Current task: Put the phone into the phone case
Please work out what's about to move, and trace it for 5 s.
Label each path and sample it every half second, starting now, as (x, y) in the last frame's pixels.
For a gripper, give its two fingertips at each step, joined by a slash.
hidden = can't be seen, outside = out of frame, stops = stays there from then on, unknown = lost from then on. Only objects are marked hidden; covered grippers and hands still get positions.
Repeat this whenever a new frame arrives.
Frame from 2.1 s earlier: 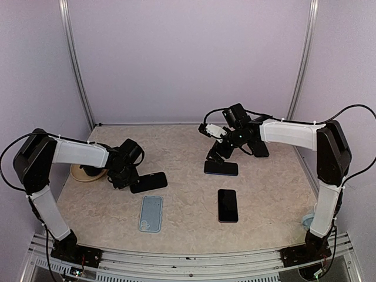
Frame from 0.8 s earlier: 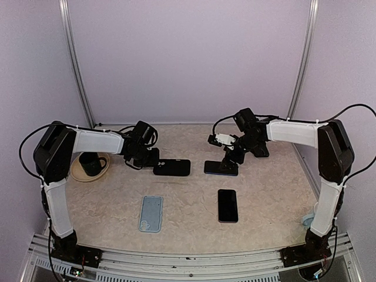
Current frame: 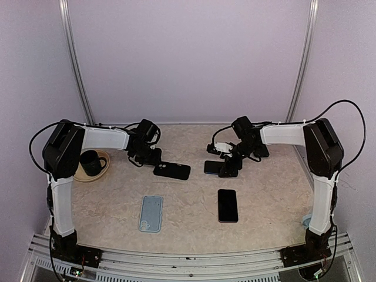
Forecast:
black phone with blue edge: (221, 168) (221, 168) (221, 168) (221, 168) (221, 168) (221, 168) (221, 167) (217, 163) (211, 157) (206, 153) (203, 153)
robot's left gripper: (151, 162)/(160, 163) (140, 153)/(161, 154) (128, 139)/(151, 138) (129, 125)/(151, 122) (137, 122)/(157, 120) (142, 126)/(162, 123) (150, 133)/(169, 131) (159, 141)/(177, 140) (174, 148)/(187, 149) (181, 153)/(191, 153) (186, 156)/(192, 155)
robot's right gripper: (221, 176)/(223, 158) (220, 175)/(221, 158) (217, 173)/(219, 156) (216, 175)/(217, 158) (215, 176)/(216, 161) (215, 173)/(216, 161) (215, 173)/(216, 161) (210, 168)/(211, 154) (202, 166)/(204, 149) (199, 162)/(201, 144) (194, 163)/(196, 144)

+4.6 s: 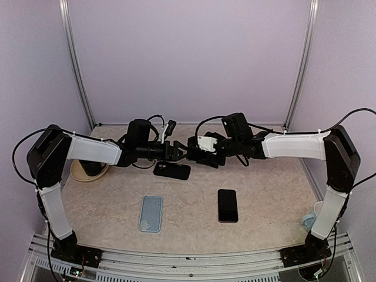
black phone with blue edge: (206, 152) (202, 153) (202, 154) (203, 155) (199, 155) (194, 154) (193, 147) (192, 141) (193, 141) (193, 140) (196, 143)
robot's left gripper: (182, 154)/(192, 153) (187, 156)/(192, 154) (190, 156)/(191, 156) (191, 155)/(191, 155) (187, 158)/(188, 157) (182, 154)/(182, 154) (180, 147)/(180, 146) (179, 142)/(179, 142) (178, 143)/(179, 142) (179, 142)/(180, 142) (181, 144)/(182, 143)
robot's right gripper: (198, 162)/(199, 144) (194, 163)/(196, 144) (195, 166)/(196, 147) (195, 165)/(196, 146) (193, 163)/(197, 138) (197, 147)/(209, 121) (205, 129)/(223, 109) (218, 115)/(239, 105) (215, 127)/(227, 125) (207, 138)/(213, 141) (204, 140)/(206, 144)

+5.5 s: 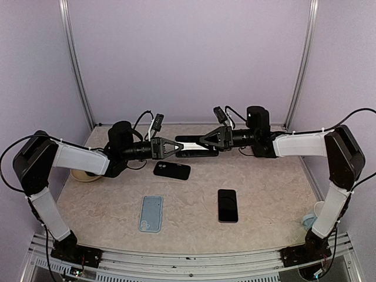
black phone with blue edge: (197, 146) (197, 147) (198, 148) (198, 149) (198, 150) (202, 151) (202, 152) (201, 154) (199, 156) (196, 157) (192, 159)
robot's left gripper: (182, 147)/(183, 147) (182, 147)/(183, 147) (182, 147)/(182, 147) (182, 147)/(182, 147) (176, 142)/(178, 141) (165, 143)/(172, 137) (155, 150)/(166, 142) (148, 159)/(161, 150) (149, 166)/(162, 156) (156, 167)/(168, 158) (162, 169)/(174, 160)
robot's right gripper: (200, 140)/(201, 143) (198, 144)/(199, 145) (198, 146)/(198, 147) (199, 147)/(199, 147) (201, 149)/(201, 149) (205, 152)/(205, 152) (205, 149)/(206, 149) (203, 149)/(203, 149) (199, 156)/(200, 157) (195, 157)/(196, 158) (192, 159)/(193, 160)

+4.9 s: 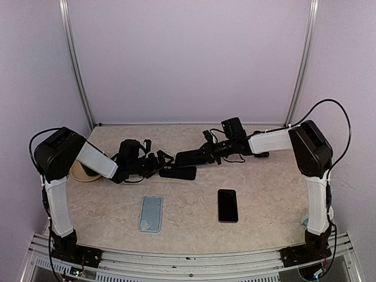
black phone with blue edge: (193, 158) (189, 162) (186, 166) (185, 167) (184, 168) stops
robot's right gripper: (193, 157)/(193, 158) (190, 163)/(191, 164) (188, 164)/(189, 165) (188, 166)/(189, 167) (188, 168)/(188, 169) (187, 168)/(187, 169) (185, 168)/(186, 169) stops

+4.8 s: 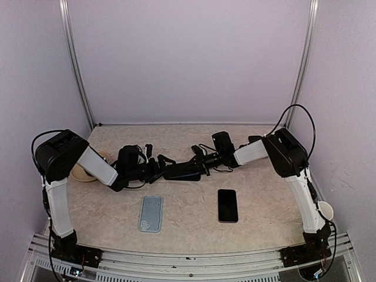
black phone case: (183, 173) (183, 173) (183, 170) (183, 169) (183, 169) (183, 168) (182, 166) (182, 167) (181, 166) (178, 165) (176, 164)
black phone with blue edge: (183, 170) (183, 168) (183, 166) (183, 165) (183, 165) (183, 165) (182, 164) (182, 164) (181, 164) (178, 163) (176, 163)
robot's left gripper: (164, 173)/(175, 163) (167, 174)/(177, 165) (171, 172)/(180, 163) (174, 170)/(180, 162) (174, 170)/(177, 166) (175, 170)/(176, 168) (176, 168)/(176, 167) (175, 169)/(176, 168) (174, 168)/(174, 167) (172, 167)/(172, 166) (169, 166)/(169, 165)
robot's right gripper: (183, 169)/(184, 170) (183, 167)/(184, 167) (184, 165)/(184, 166) (184, 164)/(184, 165) (184, 165)/(184, 165) (184, 165)/(184, 165) (184, 164)/(184, 164) (184, 164)/(184, 167) (185, 161)/(185, 165) (187, 163)/(187, 166) (185, 168)/(186, 170)

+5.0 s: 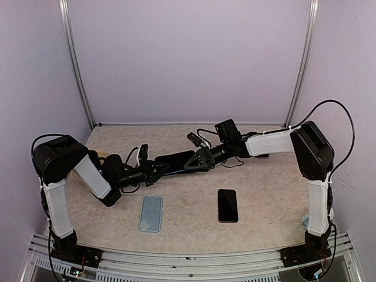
black phone case: (176, 164) (174, 159) (173, 157) (172, 156) (173, 156) (173, 156) (172, 155) (172, 155) (173, 156) (174, 155) (176, 154)
black phone with blue edge: (176, 163) (174, 158) (173, 157) (172, 156) (173, 155) (173, 155) (172, 154) (172, 154) (173, 154) (174, 154) (176, 153)
robot's left gripper: (169, 166)/(169, 165) (168, 162)/(168, 161) (168, 163)/(168, 161) (166, 162)/(166, 160) (166, 160)/(166, 159) (166, 160)/(166, 158) (166, 159)/(166, 158) (165, 159)/(165, 157) (166, 160)/(166, 158) (168, 159)/(168, 157) (170, 158)/(170, 156)
robot's right gripper: (185, 168)/(186, 170) (183, 170)/(186, 166) (185, 177)/(190, 167) (178, 181)/(182, 166) (173, 183)/(177, 167) (176, 176)/(181, 161) (178, 175)/(184, 160) (181, 174)/(187, 159) (197, 174)/(204, 158) (195, 181)/(199, 160) (196, 180)/(198, 160)

